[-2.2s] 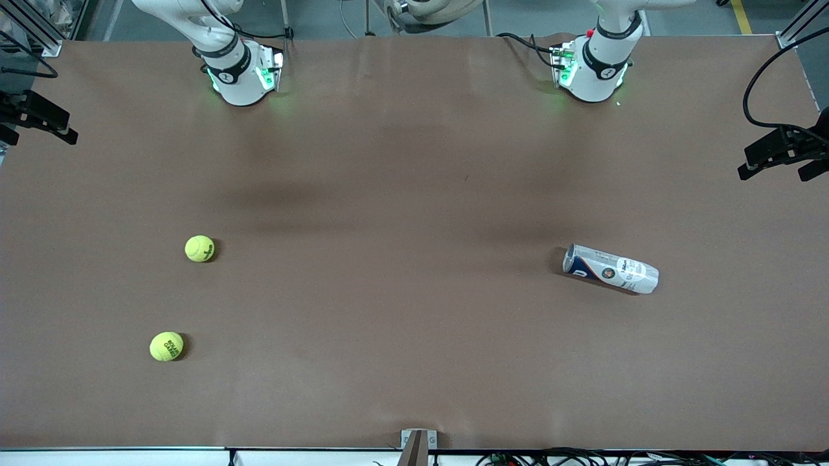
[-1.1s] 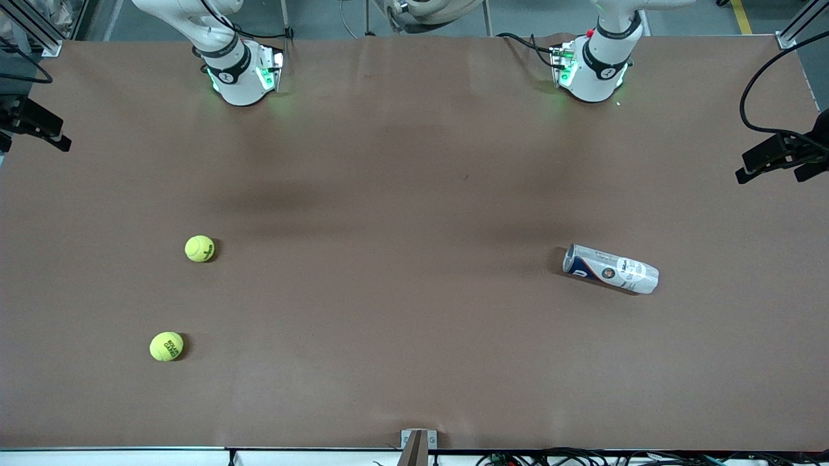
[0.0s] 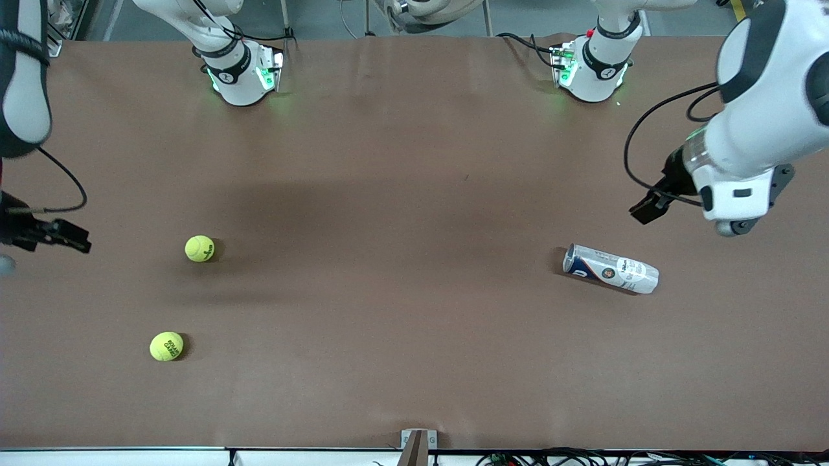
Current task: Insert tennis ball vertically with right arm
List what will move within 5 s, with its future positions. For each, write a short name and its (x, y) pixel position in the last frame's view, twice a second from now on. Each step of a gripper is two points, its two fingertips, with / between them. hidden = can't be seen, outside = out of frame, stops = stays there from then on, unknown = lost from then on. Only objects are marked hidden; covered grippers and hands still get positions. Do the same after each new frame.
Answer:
yellow tennis ball: (167, 346) (167, 346) (167, 346) (166, 346) (166, 346) (167, 346) (170, 347) (178, 336) (185, 324) (187, 303) (189, 282)
robot's left gripper: (635, 212)/(664, 176) (615, 240)/(633, 200) (607, 263)/(619, 224) (627, 276)/(634, 240) (634, 283)/(638, 248) (623, 284)/(625, 251) (622, 285)/(626, 252) stops
robot's right gripper: (36, 248)/(86, 249) (90, 312)/(132, 314) (133, 338)/(169, 342) (140, 343)/(174, 347) (147, 346)/(179, 350) (152, 348)/(175, 351) (155, 348)/(177, 351) (163, 338)/(185, 342) (172, 325)/(194, 330) (178, 306)/(199, 315) (176, 285)/(196, 295)

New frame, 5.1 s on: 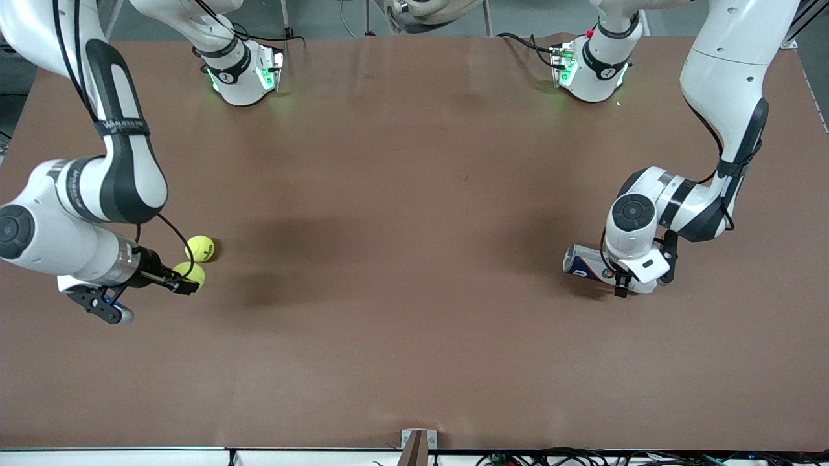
yellow tennis ball: (189, 277) (194, 262) (195, 259) (212, 254) (240, 247) (311, 228) (364, 217) (391, 217) (418, 217) (420, 221) (411, 226)
white and blue tennis ball can: (610, 269) (610, 270) (598, 273) (568, 269) (531, 260) (508, 249) (498, 248) (473, 247) (448, 246) (441, 244) (443, 241)
robot's left gripper: (621, 290)/(625, 259) (622, 289)/(625, 267) (617, 291)/(617, 270) (589, 291)/(588, 268) (542, 282)/(543, 260) (518, 271)/(519, 249) (509, 272)/(510, 250) (487, 270)/(486, 248) (454, 265)/(453, 243) (448, 267)/(446, 244) (442, 263)/(444, 242)
robot's right gripper: (174, 276)/(194, 287) (180, 257)/(200, 271) (182, 255)/(201, 269) (186, 252)/(205, 267) (228, 242)/(245, 259) (301, 218)/(313, 241) (359, 207)/(367, 232) (406, 198)/(414, 221) (420, 206)/(427, 229) (407, 216)/(415, 239) (402, 217)/(411, 240)

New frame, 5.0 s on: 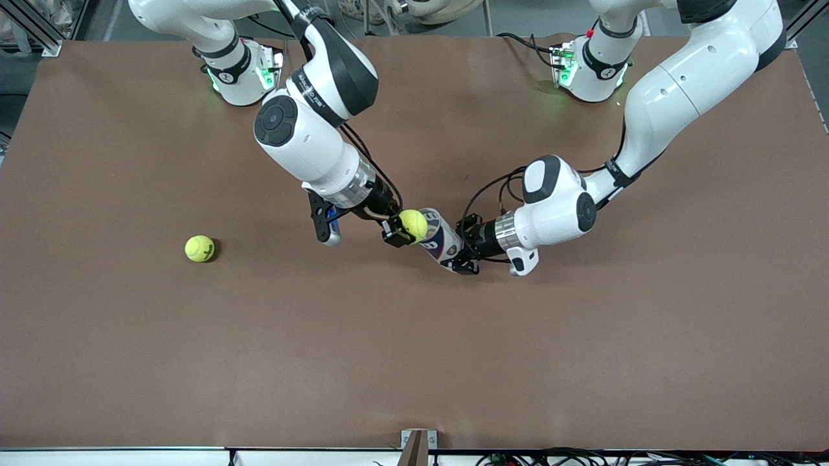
yellow tennis ball: (411, 227) (420, 219) (429, 211) (430, 211) (432, 226) (431, 232) stops
white and blue tennis ball can: (443, 241) (441, 240) (439, 239) (435, 236) (433, 235) stops
robot's left gripper: (442, 263)/(444, 242) (437, 260)/(439, 239) (432, 259)/(434, 237) (426, 257)/(427, 235) stops
robot's right gripper: (402, 217)/(411, 240) (406, 213)/(416, 235) (418, 202)/(429, 224) (419, 199)/(430, 220) (411, 195)/(428, 227) (330, 226)/(353, 256) (202, 257)/(231, 278) (169, 244)/(200, 259) (171, 234)/(200, 247) (174, 237)/(202, 250) (179, 239)/(207, 251)

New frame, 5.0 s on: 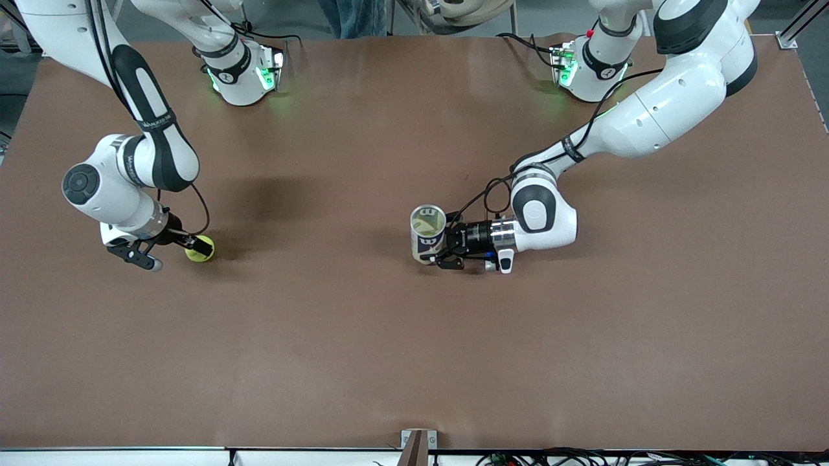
yellow tennis ball: (199, 249) (201, 246) (202, 244) (251, 235) (326, 223) (375, 216) (415, 211) (421, 218) (426, 226) (428, 232) (427, 235)
robot's right gripper: (179, 239)/(207, 251) (188, 238)/(213, 249) (194, 237)/(212, 245) (245, 223)/(263, 237) (327, 208)/(341, 228) (392, 199)/(405, 221) (415, 194)/(427, 215) (421, 200)/(433, 220) (418, 200)/(436, 231) (347, 235)/(370, 266) (198, 273)/(231, 291)

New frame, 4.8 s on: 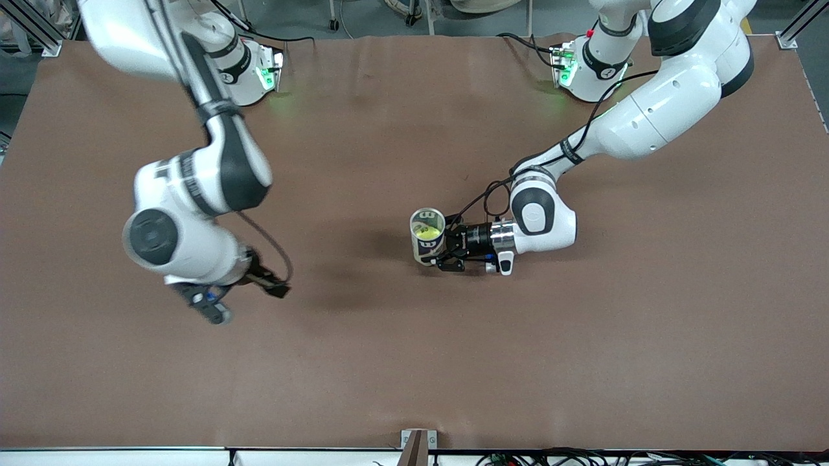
robot's left gripper: (421, 260)/(421, 236) (422, 263)/(422, 235) (426, 267)/(425, 234) (427, 268)/(426, 235) (430, 269)/(429, 236) (440, 269)/(438, 236) (450, 269)/(448, 235) (470, 271)/(470, 237) (518, 275)/(525, 246) (591, 276)/(609, 252) (665, 273)/(693, 251)
robot's right gripper: (255, 260)/(286, 285) (121, 281)/(160, 289) (39, 270)/(83, 272) (31, 236)/(80, 238) (36, 229)/(86, 230) (43, 201)/(93, 201) (39, 176)/(91, 174) (25, 155)/(80, 153) (25, 147)/(80, 145) (26, 133)/(80, 130) (28, 127)/(81, 127)

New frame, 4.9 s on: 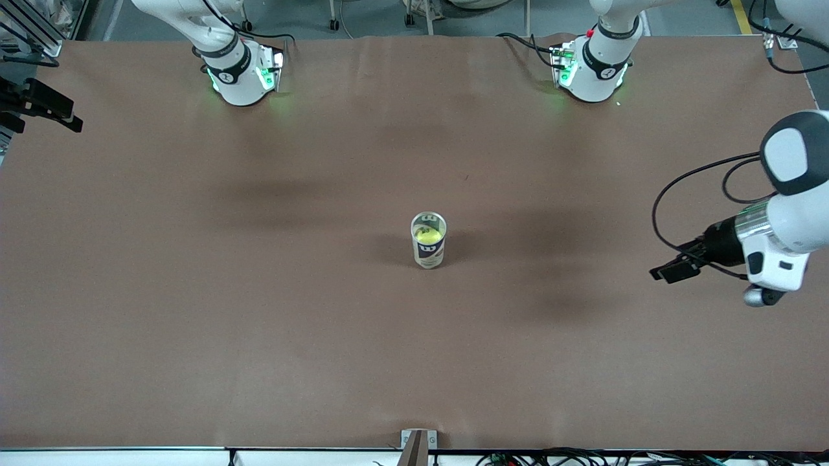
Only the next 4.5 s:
robot's left gripper: (654, 274)/(680, 252) (726, 241)/(767, 226) (752, 216)/(804, 207) (771, 203)/(828, 199) (772, 199)/outside (775, 200)/outside (769, 201)/(826, 197) (763, 202)/(821, 198) (762, 201)/(821, 197) (761, 192)/(819, 189)

